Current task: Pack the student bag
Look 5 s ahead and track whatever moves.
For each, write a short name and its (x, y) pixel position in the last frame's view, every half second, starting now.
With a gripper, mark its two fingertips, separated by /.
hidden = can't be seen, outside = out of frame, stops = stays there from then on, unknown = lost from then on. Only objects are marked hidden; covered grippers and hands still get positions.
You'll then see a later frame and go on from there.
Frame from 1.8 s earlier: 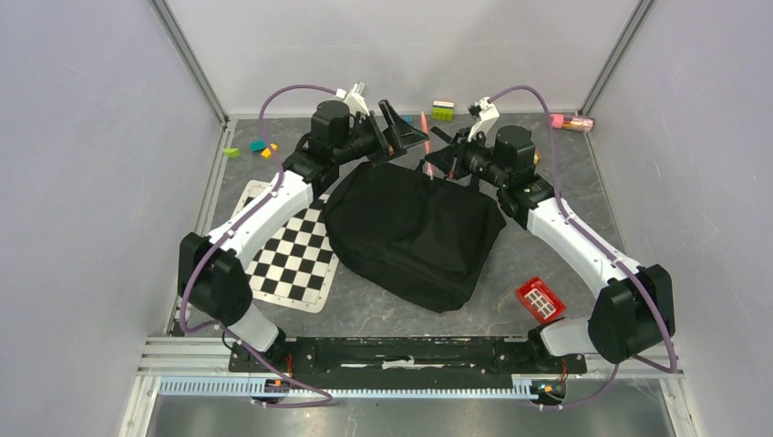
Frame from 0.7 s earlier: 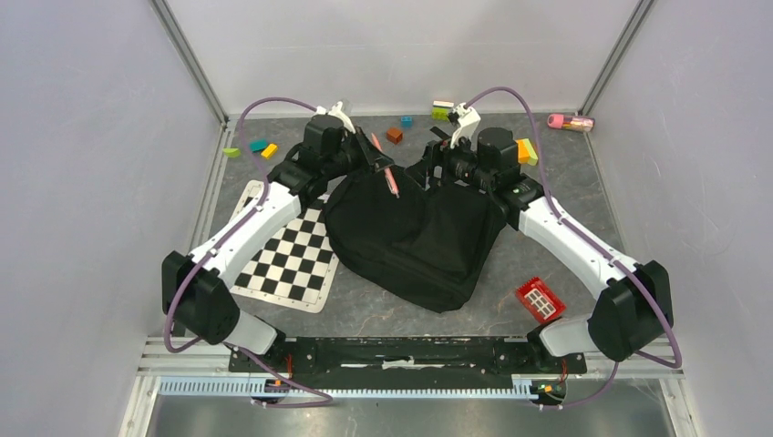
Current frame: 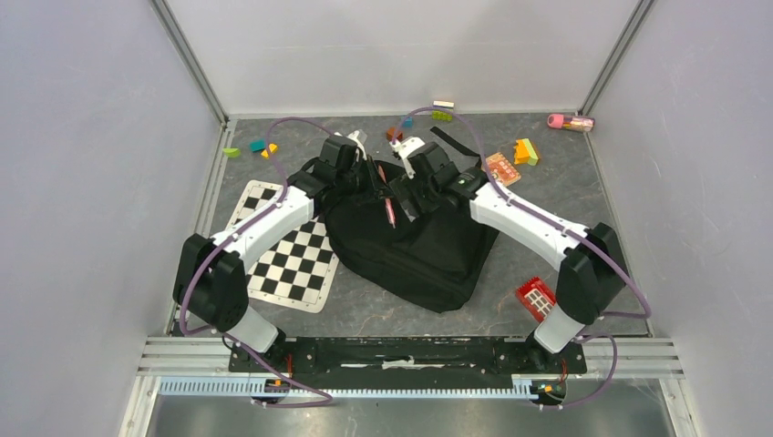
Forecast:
pink pen: (386, 197) (392, 202) (398, 208) (402, 211) hidden hidden (417, 218) (418, 219) (419, 220) stops
robot's left gripper: (392, 195)/(393, 195) (390, 199)/(392, 198) (394, 199)/(395, 199) (414, 200)/(415, 200) (430, 209)/(432, 208) (431, 227)/(435, 227) (423, 226)/(444, 226) (403, 214)/(429, 214) (404, 208)/(420, 207) (414, 210)/(423, 209) (428, 216)/(434, 216)
robot's right gripper: (410, 207)/(438, 188) (427, 202)/(448, 184) (431, 195)/(441, 185) (436, 198)/(436, 198) (438, 187)/(438, 187) (434, 184)/(434, 184) (439, 189)/(439, 189) (438, 192)/(438, 192) (435, 202)/(435, 202) stops

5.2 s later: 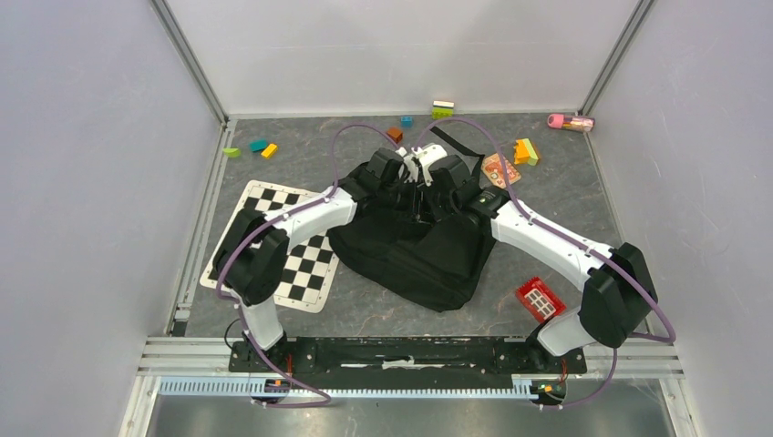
small orange spiral notebook: (500, 170) (500, 170) (500, 170) hidden (500, 170) (501, 171) (504, 172) (507, 172) (518, 178) stops
robot's left gripper: (433, 222)/(439, 222) (412, 214)/(434, 215) (392, 196)/(420, 196) (374, 185)/(403, 181) (365, 184)/(394, 178) (363, 187)/(393, 181) (362, 190)/(391, 184) (361, 192)/(390, 187) (362, 189)/(391, 183) (366, 179)/(395, 174) (366, 183)/(394, 177)
robot's right gripper: (434, 202)/(434, 202) (437, 201)/(437, 201) (426, 189)/(457, 175) (485, 159)/(519, 149) (492, 173)/(518, 160) (490, 176)/(514, 162) (490, 178)/(514, 164) (500, 180)/(522, 171) (508, 190)/(522, 185) (509, 193)/(537, 184) (511, 185)/(537, 177)

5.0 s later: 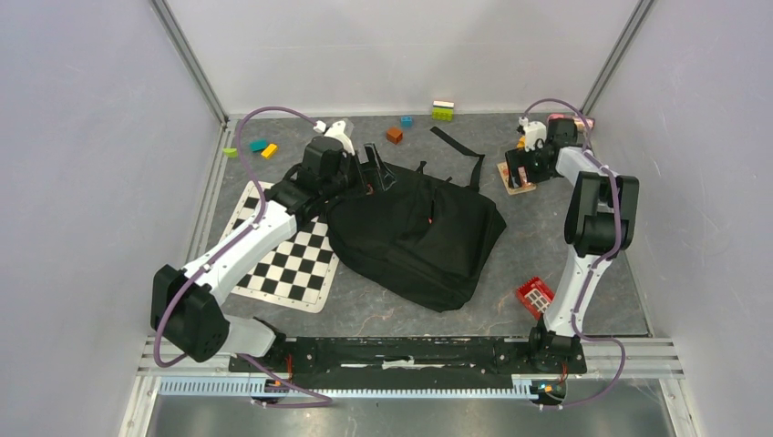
small orange spiral notebook: (517, 177) (509, 179) (505, 179) (500, 181) (499, 185) (500, 190) (500, 192) (499, 191) (498, 190) (502, 187) (506, 194)
robot's left gripper: (365, 183)/(394, 178) (365, 185)/(394, 179) (365, 188)/(394, 182) (365, 188)/(393, 182) (365, 188)/(394, 182) (367, 184)/(396, 178) (368, 181)/(397, 176) (368, 181)/(396, 175) (367, 181)/(396, 174) (366, 179)/(394, 173) (368, 166)/(396, 158)
robot's right gripper: (510, 185)/(536, 177) (495, 185)/(522, 179) (498, 185)/(520, 187) (512, 189)/(512, 189) (515, 191)/(515, 191) (515, 194)/(515, 194) (510, 197)/(521, 203) (504, 203)/(510, 208) (508, 203)/(508, 203) (513, 190)/(513, 190) (519, 163)/(519, 163)

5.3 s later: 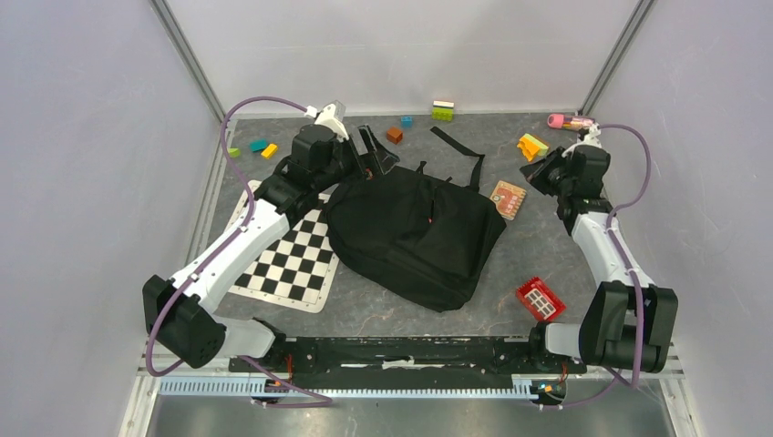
black backpack: (414, 234) (414, 234) (414, 234) (414, 234) (414, 234) (414, 234) (414, 234) (414, 234) (411, 235) (400, 238) (393, 241)
small orange spiral notebook: (507, 200) (507, 200) (509, 198) (512, 192) (514, 191) (514, 200) (514, 204) (514, 204) (510, 207) (497, 217) (489, 219)
robot's left gripper: (369, 166)/(397, 158) (374, 164)/(402, 156) (372, 165)/(399, 156) (369, 164)/(397, 155) (368, 163)/(396, 153) (371, 155)/(394, 141) (371, 159)/(394, 145) (366, 166)/(392, 152) stops
robot's right gripper: (523, 169)/(523, 169) (508, 210)/(528, 222) (509, 215)/(518, 223) (514, 216)/(514, 216) (523, 185)/(523, 185) (505, 159)/(505, 159) (508, 193)/(536, 199) (512, 186)/(538, 181) (507, 199)/(526, 195) (502, 208)/(512, 211) (498, 226)/(498, 226)

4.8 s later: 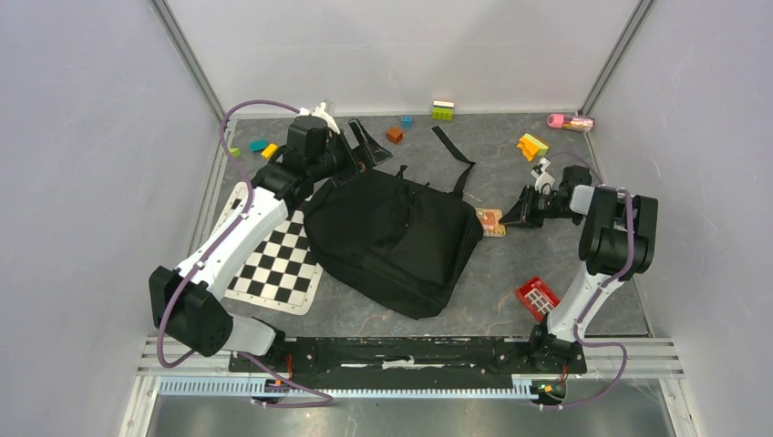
small orange spiral notebook: (489, 222) (488, 215) (487, 210) (480, 207) (474, 206) (482, 205) stops
robot's left gripper: (365, 169)/(390, 155) (367, 169)/(392, 156) (372, 171)/(397, 160) (388, 155)/(412, 145) (412, 164)/(435, 152) (411, 164)/(435, 152) (445, 150)/(470, 148) (462, 186)/(486, 191) (462, 196)/(487, 202) (464, 199)/(480, 202) (468, 207)/(476, 207)
robot's right gripper: (499, 221)/(501, 222) (502, 218)/(502, 218) (503, 201)/(503, 201) (485, 200)/(485, 200) (462, 206)/(462, 206) (470, 186)/(488, 190) (501, 195)/(523, 203) (494, 204)/(510, 219) (485, 206)/(499, 222) (478, 203)/(487, 214) (481, 196)/(489, 204)

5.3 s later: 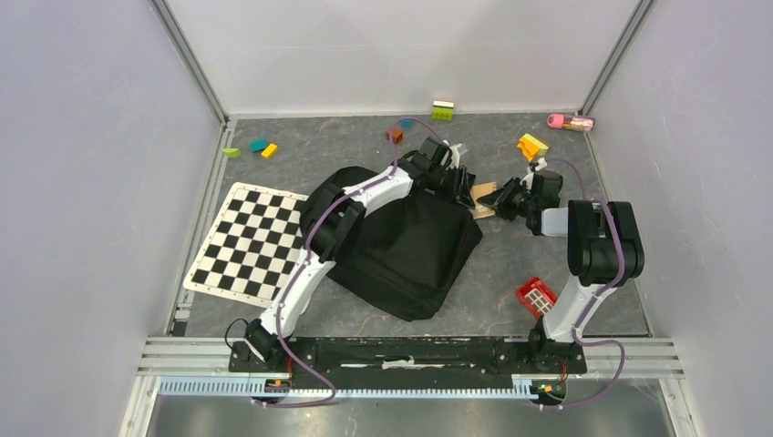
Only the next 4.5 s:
small orange spiral notebook: (483, 200) (506, 141) (473, 123) (435, 119) (390, 124) (382, 209) (389, 223) (388, 235) (394, 237) (400, 239)
robot's left gripper: (468, 209)/(475, 208) (443, 151)/(466, 146) (449, 132)/(460, 124) (449, 119)/(450, 119) (389, 122)/(389, 122) (379, 204)/(379, 204) (388, 222)/(388, 222) (391, 235)/(391, 235) (411, 240)/(411, 240) (397, 237)/(414, 235)
robot's right gripper: (479, 201)/(481, 202) (506, 142)/(509, 143) (461, 118)/(461, 117) (450, 122)/(450, 122) (461, 127)/(470, 119) (476, 130)/(492, 123) (477, 130)/(494, 123) (477, 132)/(493, 126) (477, 133)/(493, 126) (480, 136)/(501, 131)

